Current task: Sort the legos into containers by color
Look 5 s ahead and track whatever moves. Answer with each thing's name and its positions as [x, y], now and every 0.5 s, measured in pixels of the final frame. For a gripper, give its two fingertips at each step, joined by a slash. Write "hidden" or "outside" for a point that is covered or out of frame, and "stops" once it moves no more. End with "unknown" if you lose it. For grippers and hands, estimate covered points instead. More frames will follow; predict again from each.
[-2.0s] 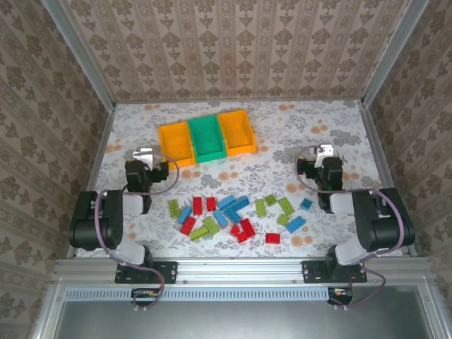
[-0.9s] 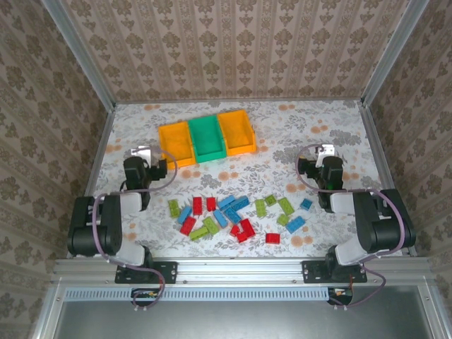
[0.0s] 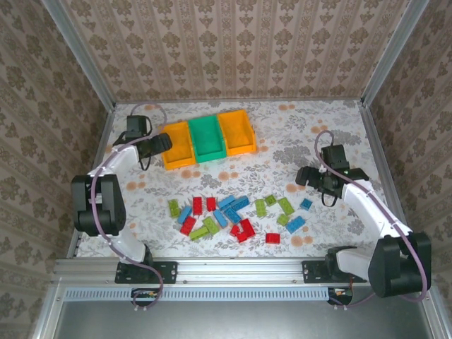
joined orange, green and orange bins: [207, 138] [207, 138] [216, 137] [229, 146] [233, 153] [236, 154] stops
small blue brick: [306, 204] [306, 204] [306, 204] [306, 204] [306, 204] [304, 204] hidden hidden hidden [242, 156] hidden
robot's left gripper: [148, 150]/[166, 143] [160, 153]/[172, 149] [172, 153]/[177, 152] [182, 155]/[186, 155] [186, 162]/[190, 162] [188, 164]/[197, 164] [181, 164]/[200, 166] [174, 173]/[195, 176] [177, 181]/[199, 185] [177, 185]/[199, 190] [167, 192]/[191, 194]
robot's right gripper: [301, 179]/[323, 186] [298, 192]/[319, 199] [300, 196]/[321, 203] [301, 198]/[322, 205] [301, 200]/[319, 206] [299, 202]/[317, 208] [299, 205]/[313, 209] [277, 175]/[285, 176] [240, 152]/[248, 152] [233, 153]/[247, 152] [234, 160]/[253, 156]

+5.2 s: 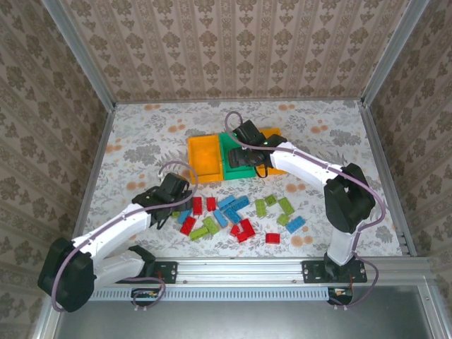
long green brick: [174, 208] [174, 208] [176, 208] [182, 181] [194, 160] hidden hidden hidden hidden hidden [203, 160]
long blue brick: [295, 225] [295, 225] [295, 225] [295, 225] [295, 225] [295, 225] [295, 225] [296, 225] [298, 226] [298, 225] [277, 189]
robot's left gripper: [162, 198]/[185, 197] [166, 205]/[183, 202] [172, 203]/[179, 202] [173, 186]/[180, 185] [193, 151]/[200, 151] [198, 145]/[208, 146] [202, 150]/[218, 153] [199, 154]/[218, 159] [198, 157]/[217, 161] [195, 157]/[214, 162] [183, 167]/[203, 170]
robot's right gripper: [234, 159]/[254, 156] [242, 159]/[263, 156] [266, 171]/[287, 169] [274, 183]/[294, 182] [276, 193]/[298, 193] [290, 213]/[312, 218] [293, 218]/[311, 226] [293, 219]/[308, 228] [298, 219]/[306, 224] [297, 217]/[304, 221] [282, 178]/[289, 181]

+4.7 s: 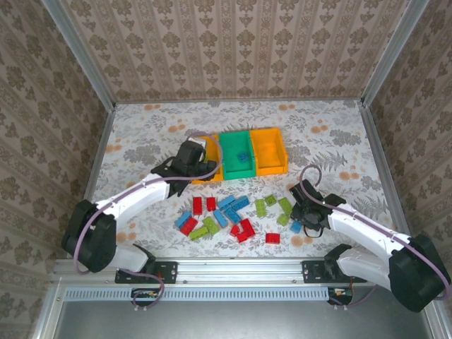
long blue brick: [298, 224] [263, 165] [248, 160] [236, 159] stops
long red brick: [197, 206] [197, 206] [197, 206] [197, 206] hidden hidden hidden hidden hidden hidden [272, 152]
robot's left gripper: [190, 161]/[210, 165] [179, 173]/[200, 176] [174, 189]/[195, 191] [181, 193]/[202, 196] [180, 200]/[199, 202] [185, 205]/[202, 206] [191, 202]/[198, 202] [207, 168]/[214, 168] [257, 137]/[264, 139] [263, 140]/[275, 142] [246, 144]/[266, 147]
robot's right gripper: [297, 215]/[304, 219] [260, 157]/[267, 159] [238, 145]/[244, 146] [231, 146]/[245, 148] [230, 148]/[247, 149] [243, 146]/[262, 148] [270, 158]/[291, 161] [282, 182]/[302, 185] [279, 192]/[299, 196] [277, 200]/[296, 200] [269, 197]/[287, 194]

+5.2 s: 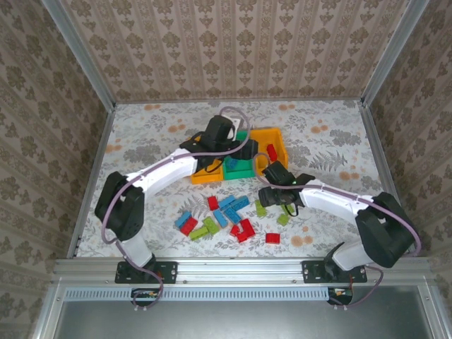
short red brick: [213, 203] [213, 203] [213, 203] [213, 203] [213, 203] [213, 203] [213, 203] [213, 203] [213, 203] [233, 187] [266, 161]
robot's left gripper: [233, 144]/[254, 147] [206, 157]/[228, 158] [196, 162]/[218, 163] [178, 175]/[201, 174] [166, 190]/[190, 188] [165, 192]/[190, 190] [162, 196]/[187, 192] [161, 196]/[185, 193] stops
robot's right gripper: [265, 198]/[282, 194] [264, 200]/[274, 196] [266, 200]/[273, 197] [231, 162]/[238, 161] [205, 152]/[212, 153] [198, 153]/[213, 155] [206, 184]/[221, 181] [207, 202]/[221, 197] [209, 203]/[218, 200] [214, 191]/[221, 189] [265, 153]/[273, 154]

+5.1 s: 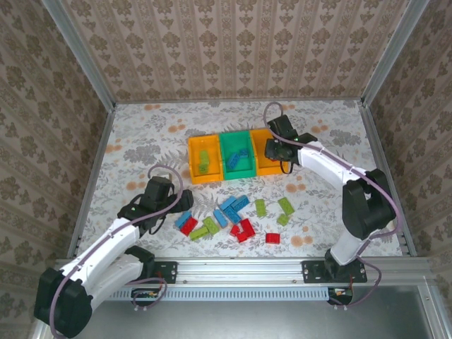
short red brick: [273, 155] [264, 162] [265, 162] hidden [265, 162] [265, 162] [265, 162] [265, 162] [265, 162] hidden [265, 162]
robot's left gripper: [163, 200]/[187, 196] [165, 201]/[189, 197] [168, 203]/[192, 200] [175, 204]/[199, 203] [186, 198]/[210, 198] [185, 196]/[209, 196] [183, 197]/[207, 198] [182, 199]/[206, 198] [182, 199]/[206, 198] [182, 199]/[206, 198] [189, 199]/[212, 201]
robot's right gripper: [270, 151]/[277, 152] [264, 152]/[278, 153] [256, 159]/[273, 159] [250, 188]/[268, 184] [241, 200]/[262, 192] [234, 206]/[253, 196] [230, 206]/[249, 196] [232, 206]/[250, 198] [238, 203]/[253, 196] [235, 163]/[251, 160] [231, 154]/[249, 151]

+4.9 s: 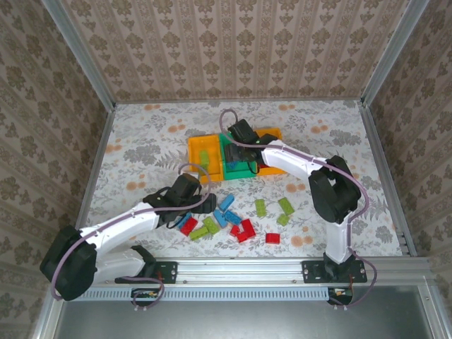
light blue brick: [227, 202] [227, 202] hidden [227, 202] hidden hidden hidden [235, 152] [235, 153] hidden hidden
long green brick: [261, 208] [261, 208] [261, 208] [261, 208] [261, 208] [261, 208] [261, 208] [260, 208] [258, 208] hidden [213, 166]
robot's left gripper: [187, 198]/[211, 200] [201, 194]/[223, 201] [216, 194]/[232, 202] [224, 197]/[231, 200] [235, 169]/[241, 171] [233, 151]/[239, 153] [228, 146]/[246, 149] [198, 148]/[223, 149] [170, 169]/[196, 167] [157, 182]/[184, 180] [164, 194]/[189, 193]
robot's right gripper: [231, 153]/[248, 151] [232, 154]/[252, 152] [255, 161]/[278, 161] [270, 170]/[294, 170] [276, 182]/[298, 184] [270, 199]/[291, 199] [254, 205]/[274, 202] [252, 208]/[269, 204] [251, 204]/[260, 202] [213, 158]/[220, 158] [207, 150]/[217, 150]

